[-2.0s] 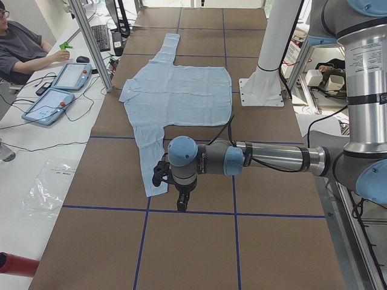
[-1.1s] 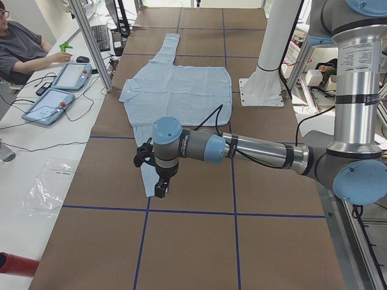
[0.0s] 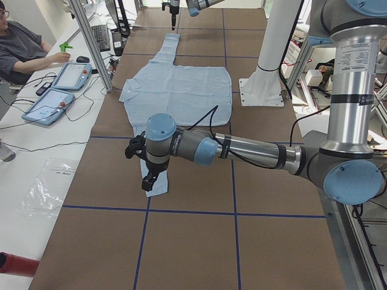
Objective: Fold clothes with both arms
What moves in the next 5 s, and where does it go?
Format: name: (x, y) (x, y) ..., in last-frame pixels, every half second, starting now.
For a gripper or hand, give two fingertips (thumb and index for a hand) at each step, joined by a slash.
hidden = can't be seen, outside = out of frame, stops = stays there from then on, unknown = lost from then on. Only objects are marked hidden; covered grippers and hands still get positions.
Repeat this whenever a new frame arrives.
hand on the left: (66, 53)/(71, 55) (64, 51)/(69, 53) (54, 48)/(58, 48) (31, 43)/(33, 40) (28, 41)/(30, 39) (25, 40)/(27, 38) (23, 40)/(26, 38) (21, 39)/(25, 39) stops
hand on the right: outside outside outside (33, 40)/(32, 39) (30, 38)/(29, 39) (27, 36)/(26, 39) (25, 36)/(25, 39) (24, 37)/(24, 40) stops
robot's right gripper: (174, 30)/(173, 25) (174, 36)/(174, 31) (175, 36)/(175, 31) (176, 37)/(176, 32) (175, 36)/(175, 35) (173, 34)/(173, 34) (164, 33)/(164, 33) (157, 48)/(156, 48) (158, 66)/(158, 66) (165, 80)/(165, 80) (170, 89)/(170, 89)

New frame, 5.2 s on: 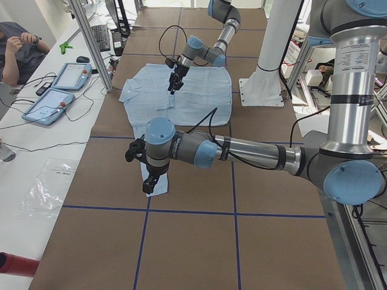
robot's left gripper: (151, 191)/(162, 172) (151, 191)/(162, 173) (149, 188)/(160, 170) (152, 197)/(159, 178) (158, 199)/(163, 181) (162, 195)/(166, 178) (166, 194)/(169, 180) (166, 194)/(168, 183) (166, 191)/(167, 185) (166, 192)/(167, 185) (167, 188)/(167, 187)
robot's right gripper: (171, 93)/(170, 91) (173, 97)/(169, 90) (169, 85)/(168, 77) (164, 53)/(163, 46) (165, 32)/(162, 26) stops

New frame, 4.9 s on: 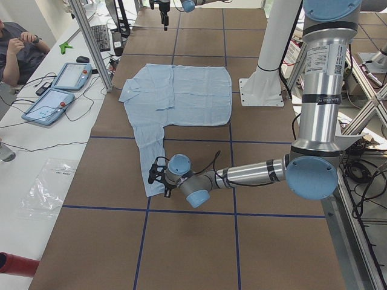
light blue shirt: (171, 106) (172, 104) (173, 101) (174, 99) (175, 98) (176, 96) stops
robot's left gripper: (167, 189)/(167, 188) (166, 172)/(166, 172) (161, 138)/(161, 138) (166, 99)/(166, 99) (172, 80)/(172, 80) (176, 74)/(176, 74) (183, 75)/(183, 75) (188, 75)/(188, 70) (191, 80)/(189, 68) (192, 85)/(191, 73) (190, 95)/(192, 83)
robot's right gripper: (166, 30)/(164, 24) (166, 30)/(164, 24) (166, 30)/(164, 24) (167, 29)/(164, 24) (167, 29)/(165, 24) (168, 30)/(165, 24) (168, 30)/(165, 24) (168, 30)/(166, 24) (168, 30)/(166, 24) (170, 30)/(168, 24) (181, 35)/(180, 29)

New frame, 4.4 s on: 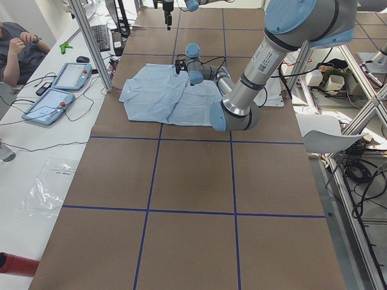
hand on the left: (21, 40)/(25, 43) (21, 40)/(25, 43) (21, 40)/(25, 42) (21, 40)/(24, 42) (20, 40)/(24, 42) (20, 40)/(23, 42) (19, 40)/(23, 42) (19, 40)/(22, 42) (12, 41)/(16, 43) (5, 41)/(8, 43) outside
hand on the right: (21, 37)/(22, 40) (21, 37)/(23, 40) (22, 37)/(23, 40) (22, 37)/(23, 40) (21, 37)/(22, 40) (20, 37)/(22, 40) (20, 37)/(21, 40) (19, 37)/(20, 40) (12, 37)/(14, 40) (5, 37)/(8, 40) (2, 38)/(3, 41)
robot's left gripper: (192, 84)/(191, 72) (190, 93)/(192, 81) (192, 100)/(195, 88) (197, 108)/(200, 96) (201, 117)/(205, 105) (206, 131)/(210, 118) (208, 132)/(211, 118) (219, 125)/(219, 112) (223, 123)/(222, 112) (223, 124)/(222, 116) (223, 125)/(222, 118)
robot's right gripper: (169, 30)/(167, 24) (178, 33)/(177, 28) (189, 37)/(188, 31) (198, 42)/(197, 36) (204, 46)/(204, 40) (210, 50)/(210, 44) (213, 53)/(212, 46) stops

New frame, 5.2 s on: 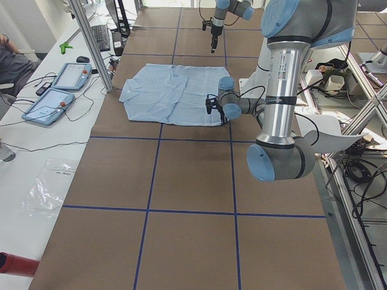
robot's left gripper: (223, 125)/(222, 119) (222, 121)/(222, 121) (222, 118)/(222, 118) (221, 115)/(221, 115) (221, 114)/(221, 114) (221, 114)/(221, 114) (221, 114)/(221, 114) (221, 114)/(221, 114) (221, 112)/(221, 112) (231, 101)/(231, 101) (244, 86)/(244, 86)
robot's right gripper: (213, 53)/(212, 46) (214, 52)/(213, 46) (217, 54)/(217, 48) (220, 61)/(220, 56) (221, 66)/(220, 62) (222, 68)/(222, 65) (224, 69)/(223, 67) (224, 69)/(223, 67) (224, 67)/(224, 67) (232, 55)/(232, 55) (240, 38)/(240, 38)

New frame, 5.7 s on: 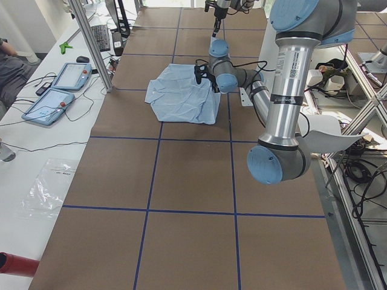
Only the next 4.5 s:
robot's left gripper: (214, 90)/(214, 90) (192, 88)/(192, 88) (176, 95)/(176, 95) (167, 108)/(167, 108) (165, 113)/(165, 113) (167, 115)/(168, 107) (178, 119)/(180, 106) (194, 122)/(195, 109) (198, 124)/(199, 111) (200, 124)/(201, 112)
robot's right gripper: (214, 36)/(214, 36) (193, 37)/(193, 37) (182, 45)/(182, 45) (173, 53)/(173, 53) (171, 58)/(171, 58) (170, 59)/(171, 54) (170, 57)/(172, 50) stops

